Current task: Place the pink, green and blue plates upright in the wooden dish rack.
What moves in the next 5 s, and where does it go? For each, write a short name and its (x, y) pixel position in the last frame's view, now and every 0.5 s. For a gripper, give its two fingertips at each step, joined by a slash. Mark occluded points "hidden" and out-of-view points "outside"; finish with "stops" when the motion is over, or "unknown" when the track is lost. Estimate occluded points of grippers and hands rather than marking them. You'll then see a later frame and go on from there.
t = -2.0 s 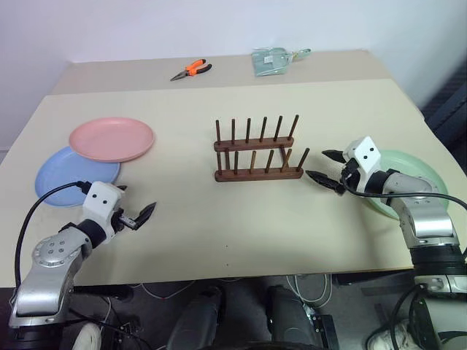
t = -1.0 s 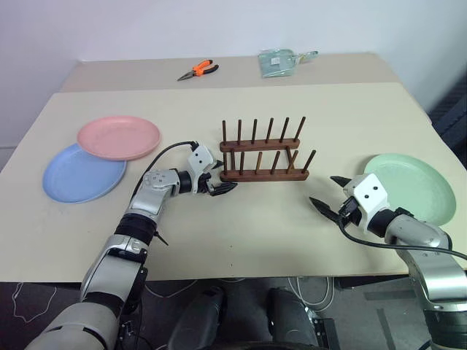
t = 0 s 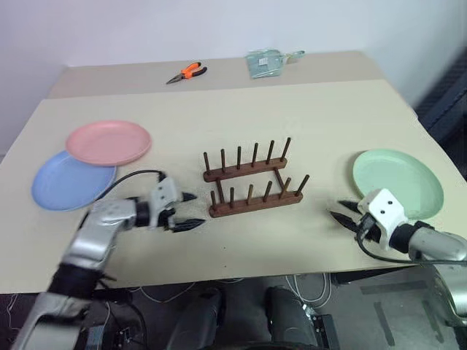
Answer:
wooden dish rack: (252, 182) (259, 181) (252, 161) (254, 157) (256, 156) (256, 156) (253, 156) (254, 156) (250, 155) stops
pink plate: (108, 143) (120, 140) (112, 144) (113, 140) (114, 139) (150, 84) (238, 76) (264, 89) (304, 95) (300, 119) (295, 123)
green plate: (398, 184) (406, 189) (399, 185) (401, 187) (402, 189) (402, 189) (400, 188) (400, 188) (396, 184) (397, 181) (399, 166)
blue plate: (74, 179) (87, 173) (79, 178) (79, 175) (81, 173) (81, 172) (76, 173) (76, 172) (72, 176) stops
left gripper: (198, 197)/(206, 220) (229, 209)/(239, 217) (201, 189)/(212, 197) (95, 112)/(100, 117) (98, 138)/(102, 143) (120, 99)/(125, 106) (200, 88)/(203, 94) (220, 85)/(229, 95) (217, 140)/(242, 166) (241, 153)/(263, 182) (240, 161)/(261, 190)
right gripper: (337, 201)/(329, 211) (296, 198)/(289, 205) (291, 184)/(280, 201) (276, 177)/(260, 208) (274, 179)/(257, 210) (281, 126)/(262, 167) (260, 110)/(259, 122) (262, 113)/(267, 121) (298, 105)/(308, 103) (299, 123)/(308, 122) (332, 134)/(335, 138)

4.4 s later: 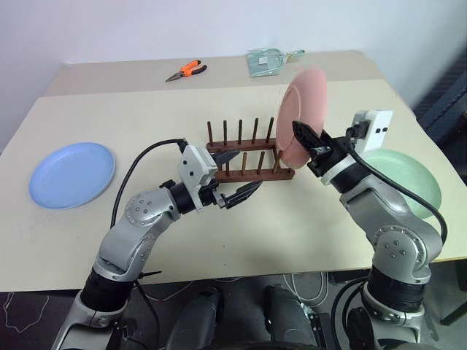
pink plate: (301, 118) (296, 122) (291, 126) (285, 126) (283, 127) (282, 127) (282, 127) (286, 127) stops
green plate: (396, 184) (398, 169) (400, 155) (371, 91) (289, 103) (250, 127) (247, 131) (251, 129) (251, 129) (259, 129) (265, 130)
blue plate: (72, 176) (72, 176) (72, 177) (68, 179) (65, 180) (64, 181) (64, 181) (68, 177) (123, 117) (181, 73) (186, 68)
left gripper: (241, 151)/(263, 181) (240, 159)/(261, 189) (239, 168)/(259, 197) (226, 167)/(247, 193) (218, 169)/(240, 194) (216, 170)/(238, 195) (107, 152)/(120, 167) (53, 174)/(58, 181) (89, 132)/(93, 138) (133, 81)/(137, 88) (89, 52)/(94, 58)
right gripper: (293, 121)/(303, 119) (325, 132)/(329, 135) (358, 143)/(356, 150) (345, 100)/(351, 99) (281, 91)/(283, 96) (246, 80)/(245, 85) (250, 64)/(232, 100) (244, 77)/(220, 127) (215, 103)/(202, 154) (188, 122)/(186, 149) (178, 128)/(180, 135)

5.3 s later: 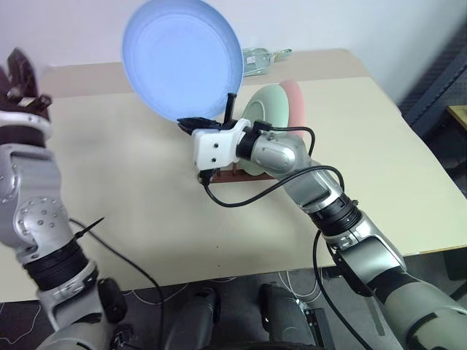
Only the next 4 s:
pink plate: (287, 126) (284, 126) (281, 126) (279, 126) (278, 126) (276, 126) (277, 126) stops
green plate: (264, 130) (261, 130) (258, 129) (256, 129) (256, 129) (255, 128) (252, 128) (248, 128) (245, 128)
blue plate: (182, 60) (188, 76) (193, 92) (197, 112) (200, 128) (201, 131) (203, 130) (206, 130) (208, 129)
left gripper: (16, 48)/(23, 54) (75, 98)/(86, 105) (133, 149)/(148, 157) (171, 179)/(187, 188) (175, 181)/(192, 190) (190, 174)/(206, 186) (199, 177)/(214, 190) (205, 183)/(220, 197) (192, 191)/(205, 205)
right gripper: (177, 119)/(177, 125) (185, 102)/(185, 108) (193, 86)/(194, 92) (197, 84)/(198, 89) (185, 75)/(184, 80) (263, 145)/(262, 151) (279, 164)/(277, 170) (273, 166)/(271, 172) (279, 182)/(279, 187)

